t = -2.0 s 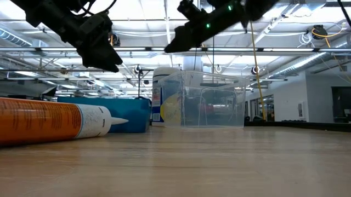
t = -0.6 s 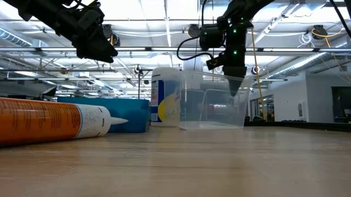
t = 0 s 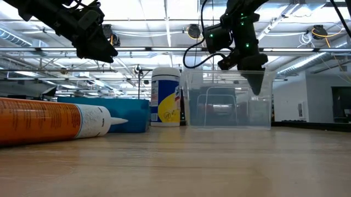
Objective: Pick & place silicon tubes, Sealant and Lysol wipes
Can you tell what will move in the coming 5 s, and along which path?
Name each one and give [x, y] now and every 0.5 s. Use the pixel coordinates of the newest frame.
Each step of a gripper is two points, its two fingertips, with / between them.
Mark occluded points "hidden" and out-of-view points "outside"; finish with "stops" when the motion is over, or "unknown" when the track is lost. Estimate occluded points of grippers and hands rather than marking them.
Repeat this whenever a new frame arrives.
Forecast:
orange and white sealant tube: [43, 121] [43, 121] [43, 121] [43, 121] [43, 121] [43, 121] [43, 121] [46, 122] [52, 122] [58, 124] [65, 125]
robot's left gripper: [115, 62]/[118, 56] [115, 62]/[119, 55] [106, 72]/[110, 64] [41, 70]/[42, 53] outside outside outside outside outside [5, 93]/outside [118, 17]/[118, 18]
robot's right gripper: [261, 92]/[261, 92] [257, 87]/[257, 87] [203, 39]/[203, 39] [192, 22]/[192, 22] [202, 32]/[202, 32] [204, 37]/[204, 37] stops

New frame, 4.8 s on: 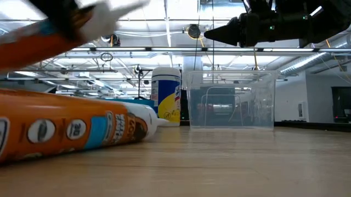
orange and white sealant tube: [48, 38] [140, 19] [162, 21] [183, 23] [197, 25] [198, 27] [200, 29] [215, 54] [219, 60] [211, 54] [205, 51]
orange and white sealant tube: [61, 125] [71, 126] [96, 122] [120, 118] [134, 115] stops
robot's left gripper: [76, 50]/[71, 48] [158, 14]/[160, 14] outside [204, 19]/[203, 16] [207, 8]/[203, 3] [208, 12]/[203, 7] [206, 18]/[202, 12] [192, 25]/[188, 14] [188, 32]/[184, 20] [188, 32]/[184, 21] [186, 36]/[185, 26]
robot's right gripper: [204, 34]/[204, 34] [204, 38]/[204, 38] [209, 53]/[209, 53] [203, 43]/[206, 43] [202, 36]/[205, 40] [185, 41]/[188, 44] [187, 39]/[190, 42] [212, 70]/[215, 68] [221, 79]/[225, 75] [213, 61]/[217, 57] [207, 66]/[206, 64]

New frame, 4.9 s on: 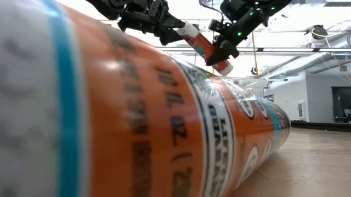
clear plastic bin: [225, 102] [225, 102] [230, 102] [240, 102] [238, 101] [239, 100] [234, 99] stops
orange and white sealant tube: [203, 48] [213, 65] [223, 80] [230, 89] [231, 91] [231, 93] [231, 96] [232, 99] [235, 102] stops
robot's left gripper: [187, 36]/[185, 25] [185, 42]/[185, 31] [182, 45]/[183, 36] [179, 42]/[181, 33] stops
robot's right gripper: [208, 62]/[208, 59] [217, 88]/[217, 86] [229, 93]/[229, 91] [236, 100]/[237, 98] [234, 101]/[237, 97] [233, 97]/[235, 94] [235, 91]/[233, 92] [237, 71]/[233, 75] [235, 48]/[225, 57] [242, 42]/[220, 54] [292, 27]/[239, 49]

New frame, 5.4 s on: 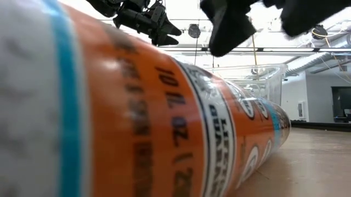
orange and white sealant tube: [133, 114] [141, 125] [161, 115] [187, 71] [212, 27] [220, 11] [218, 15] [219, 30] [223, 58] [229, 83] [233, 96]
orange and white sealant tube: hidden hidden hidden hidden [49, 121] [50, 121] [50, 121] [53, 121] [56, 121] [60, 122] [63, 122]
robot's left gripper: [179, 43]/[181, 34] [181, 41]/[183, 32] [184, 37]/[186, 27] [187, 33]/[189, 22] [190, 30]/[190, 19] stops
robot's right gripper: [275, 25]/[216, 50] [287, 157]/[226, 141] [304, 159]/[249, 146] outside/[263, 8] [239, 11]/[245, 10] [222, 29]/[228, 30] [213, 22]/[217, 23] [215, 15]/[216, 23] [213, 63]/[219, 64] [226, 78]/[233, 79] [221, 69]/[231, 69]

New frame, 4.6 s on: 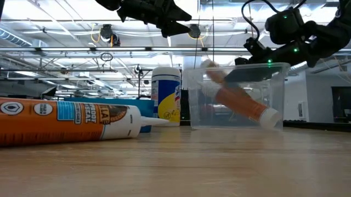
orange and white sealant tube: [230, 88] [234, 98] stops
orange and white sealant tube: [61, 122] [64, 122] [69, 123] [74, 124] [80, 125] [90, 127] [100, 128] [129, 114] [129, 73] hidden [106, 20]
robot's left gripper: [190, 30]/[191, 19] [190, 30]/[191, 19] [190, 30]/[191, 16] [158, 44]/[153, 27] [124, 49]/[127, 18] outside outside [72, 168]/[70, 173] [76, 39]/[65, 16] outside [113, 45]/[104, 13]
robot's right gripper: [226, 79]/[235, 79] [219, 57]/[230, 58] [222, 41]/[230, 42] [222, 42]/[231, 42] [222, 38]/[230, 39] [222, 36]/[230, 39] [222, 41]/[230, 43] [222, 41]/[230, 44] stops

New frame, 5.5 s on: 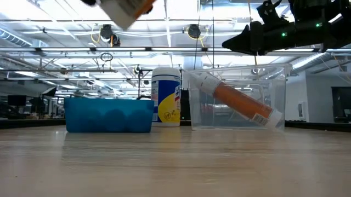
orange and white sealant tube: [145, 0] [112, 0] [120, 0] [123, 0] [128, 0] [153, 0] [176, 3] [194, 10] [206, 27] [218, 45] [230, 62]
robot's left gripper: [155, 2]/outside [117, 2]/outside [121, 20]/[117, 11] [122, 28]/[118, 19] [124, 28]/[121, 19] [146, 24]/[143, 17] [179, 27]/[178, 20] [188, 38]/[187, 30] [186, 36]/[186, 18] [171, 39]/[169, 24] [170, 44]/[168, 30]
robot's right gripper: [222, 44]/[230, 47] [220, 36]/[225, 45] [197, 11]/[197, 28] [165, 1]/[168, 19] outside/[158, 10] outside/[174, 4] outside/[184, 7] outside/[184, 5] outside/[187, 7] [201, 21]/[204, 22] [219, 64]/[221, 63]

